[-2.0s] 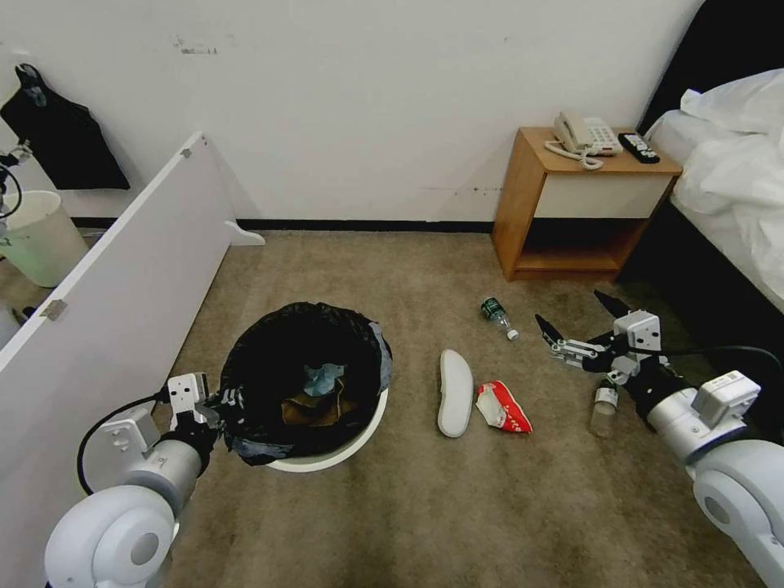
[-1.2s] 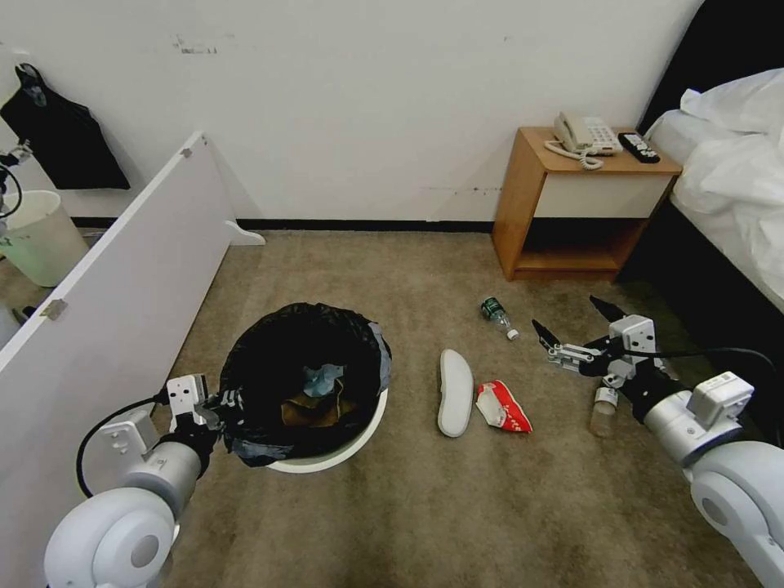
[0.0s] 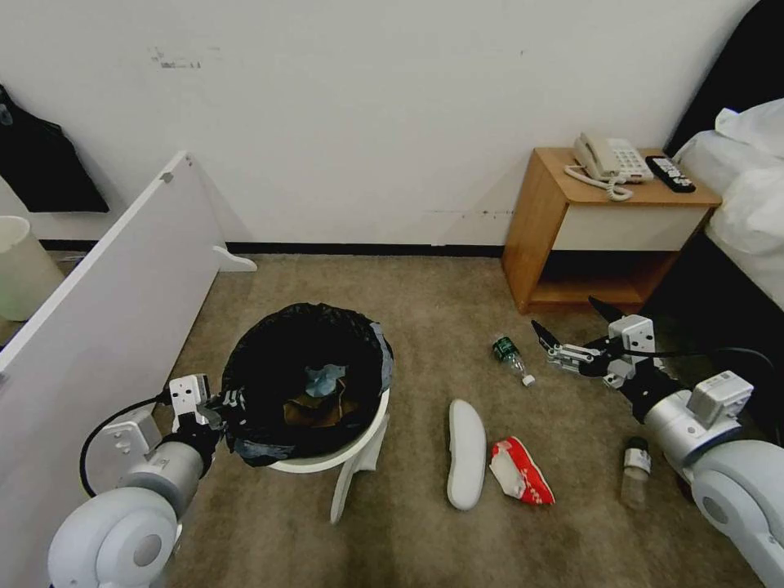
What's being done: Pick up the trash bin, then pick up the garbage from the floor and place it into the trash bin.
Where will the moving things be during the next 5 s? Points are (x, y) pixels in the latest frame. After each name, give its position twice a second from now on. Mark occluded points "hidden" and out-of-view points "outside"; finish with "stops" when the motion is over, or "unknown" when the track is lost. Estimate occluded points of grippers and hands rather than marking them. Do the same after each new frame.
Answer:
crushed red paper cup: (521, 473) (528, 494) (527, 493) (527, 492) (527, 492) (527, 492) (527, 492) (526, 490) (520, 483) (516, 482) (512, 483)
white slipper: (467, 453) (472, 473) (472, 473) (472, 473) (472, 473) (472, 473) (472, 473) (472, 473) (471, 473) (468, 471) (464, 470)
white slipper: (358, 464) (359, 484) stops
robot's left gripper: (240, 385) (239, 386) (247, 387) (249, 391) (247, 394) (254, 402) (252, 404) (250, 404) (244, 404) stops
robot's right gripper: (572, 319) (573, 337) (571, 394) (572, 421) (558, 466) (563, 487) (557, 495) (549, 493) (534, 487) (527, 489) (522, 490)

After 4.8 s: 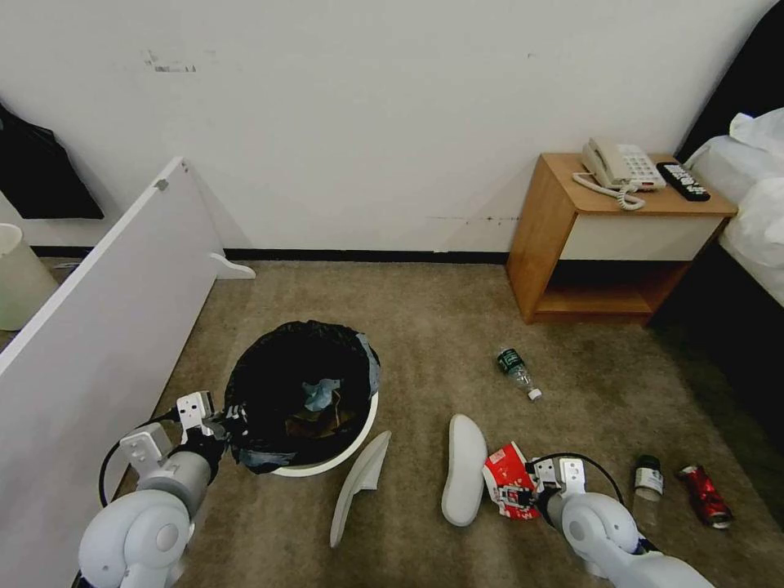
white trash bin with black liner: (303, 398) (300, 397) (305, 398) (318, 403) (332, 416) (348, 429) (389, 430) (436, 419) (439, 409) (429, 405) (430, 413)
crushed red paper cup: (513, 483) (511, 484) (501, 489) (506, 459) (519, 384) (524, 312) (473, 286) (443, 316) (442, 343) (429, 391) (416, 428)
robot's left gripper: (241, 402) (239, 401) (244, 402) (258, 404) (273, 412) (290, 422) (329, 416) (381, 400) (379, 393) (364, 392) (369, 403)
robot's right gripper: (524, 489) (517, 489) (509, 488) (516, 462) (548, 377) (538, 306) (495, 286) (467, 324) (465, 350) (464, 367) (462, 377)

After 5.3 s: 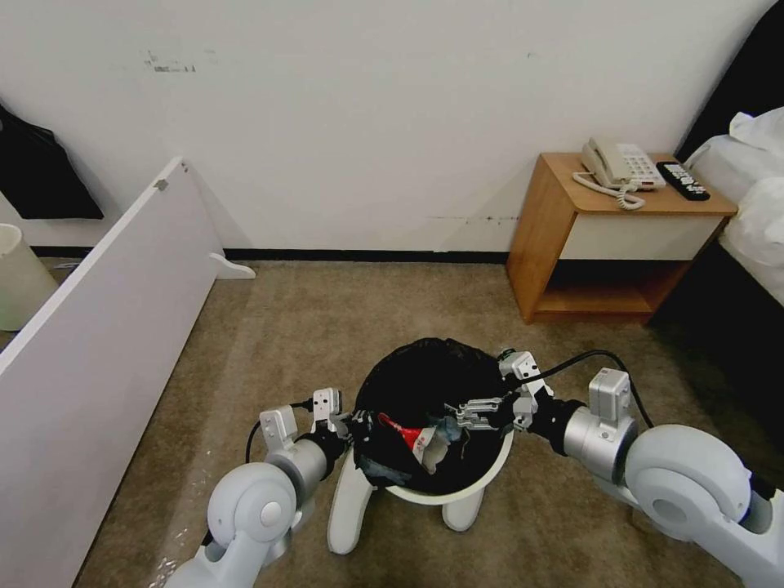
white trash bin with black liner: (435, 420) (382, 428) (339, 425) (322, 419) (319, 413) (317, 407) (311, 405) (314, 405) (318, 406) (322, 407) (325, 409)
crushed red paper cup: (413, 440) (362, 449) (318, 448) (304, 442) (302, 436) (300, 430) (296, 428) (299, 428) (304, 429) (308, 429) (311, 432)
white slipper: (466, 473) (466, 473) (466, 473) (466, 473) (466, 473) (466, 473) (466, 473) (468, 474) (477, 473) (483, 474) (484, 473)
robot's left gripper: (371, 410) (311, 422) (272, 425) (264, 422) (257, 411) (257, 409) (252, 409) (254, 408) (259, 409) (264, 411) (267, 411)
robot's right gripper: (465, 381) (475, 350) (485, 334) (481, 381) (454, 424) (457, 461) (439, 471) (464, 479) (491, 481) (497, 474) (491, 471)

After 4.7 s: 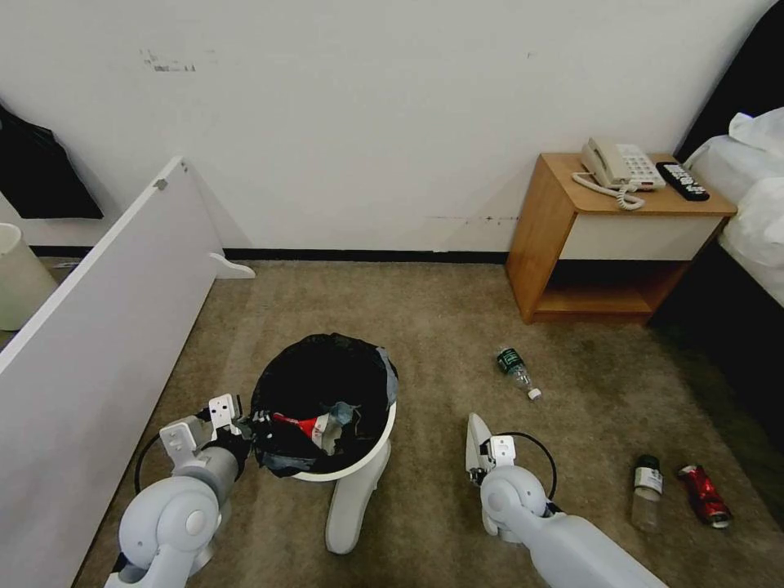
white trash bin with black liner: (323, 407) (326, 410) (331, 416) (349, 422) (379, 424) (408, 426) (424, 421) (432, 413) (437, 407) (435, 410) (428, 410)
crushed red paper cup: (310, 430) (311, 433) (316, 438) (332, 443) (360, 445) (388, 446) (403, 443) (410, 436) (416, 432) (411, 430) (405, 429)
white slipper: (484, 474) (484, 472) (493, 455) (498, 406) (477, 341) (455, 276) (438, 272) (424, 310) (415, 342) (411, 355) (404, 370)
robot's left gripper: (266, 410) (265, 411) (272, 415) (283, 420) (296, 425) (344, 423) (385, 402) (379, 395) (372, 397) (369, 397) (365, 395)
robot's right gripper: (496, 472) (486, 467) (496, 459) (533, 389) (529, 304) (481, 257) (444, 296) (431, 332) (434, 349) (429, 362) (424, 371)

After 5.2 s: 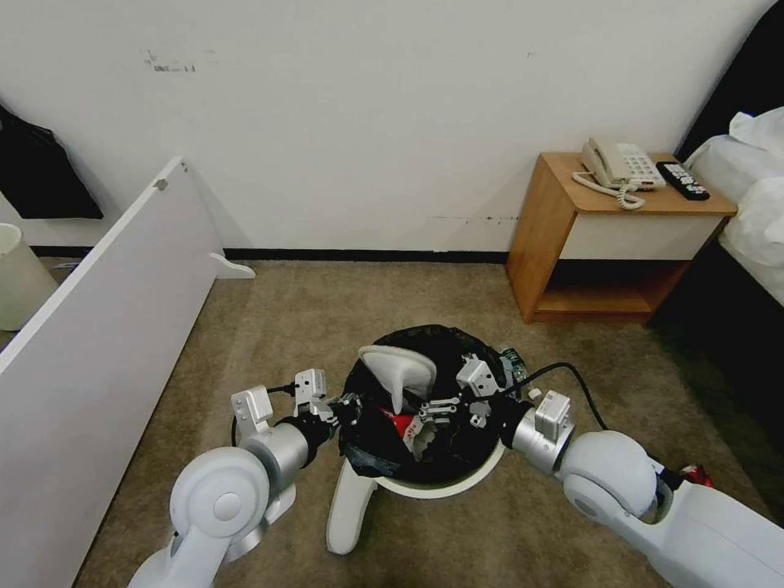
white trash bin with black liner: (425, 410) (416, 398) (413, 397) (411, 399) (408, 400) (407, 399) (405, 397) (406, 405) (417, 412) (419, 419) (401, 424)
crushed red paper cup: (403, 429) (397, 424) (392, 421) (387, 419) (382, 416) (380, 414) (379, 413) (382, 422) (395, 430) (403, 435) hidden
white slipper: (401, 376) (410, 375) (412, 381) (410, 379) (409, 377) (411, 378) (408, 376) (399, 382) (399, 393) (393, 400) (375, 402)
robot's left gripper: (362, 394) (352, 394) (350, 392) (352, 393) (344, 389) (340, 385) (341, 383) (345, 397) (358, 407) (363, 418) (333, 418)
robot's right gripper: (426, 371) (430, 366) (430, 369) (424, 359) (420, 366) (426, 376) (417, 373) (406, 357) (399, 349) (383, 343) (394, 336)

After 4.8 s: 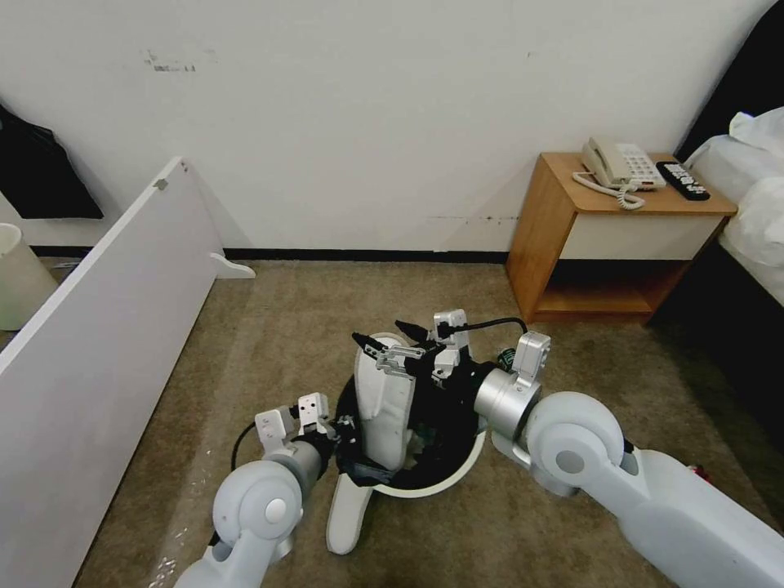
white trash bin with black liner: (412, 424) (385, 424) (375, 423) (343, 424) (311, 426) (279, 428) (272, 423) (265, 418) (260, 414) stops
white slipper: (385, 402) (361, 403) (354, 403) (323, 406) (293, 409) (262, 412) (255, 407) (248, 403) (243, 399) stops
robot's left gripper: (345, 417) (320, 416) (310, 415) (274, 419) (250, 428) (215, 432) (194, 426) (193, 420) stops
robot's right gripper: (390, 333) (396, 339) (402, 331) (417, 326) (432, 315) (426, 344) (402, 392) (378, 416) (381, 431) (387, 452) (381, 460)

